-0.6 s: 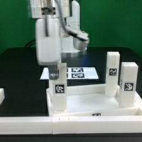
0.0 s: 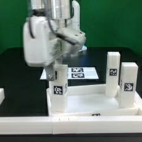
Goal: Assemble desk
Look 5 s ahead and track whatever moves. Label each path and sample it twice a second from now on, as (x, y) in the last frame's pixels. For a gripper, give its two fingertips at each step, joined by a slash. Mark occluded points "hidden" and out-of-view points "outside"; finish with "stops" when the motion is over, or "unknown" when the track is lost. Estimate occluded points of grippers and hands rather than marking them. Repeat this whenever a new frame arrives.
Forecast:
gripper: (56, 74)/(54, 78) (52, 73)/(62, 81) (47, 73)/(73, 77) (50, 74)/(67, 76) (56, 73)/(59, 76) (57, 73)/(56, 77) (63, 73)/(57, 78) (60, 74)/(72, 81) (49, 74)/(72, 79) (55, 76)/(63, 78) (58, 75)/(56, 78)

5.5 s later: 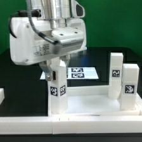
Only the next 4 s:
white desk leg: (58, 90) (59, 90) (59, 90) (59, 90) (58, 90) (56, 90) (53, 89) stops
white desk top: (93, 103) (93, 103) (93, 103) (93, 103) (93, 103) (92, 103) (90, 104) stops
gripper: (61, 75)/(53, 78) (65, 75)/(57, 80) (61, 75)/(61, 81) (52, 74)/(67, 79) (50, 75)/(63, 78) (51, 74)/(55, 77) (53, 74)/(51, 77) (55, 74)/(50, 78) (58, 57)/(47, 62)

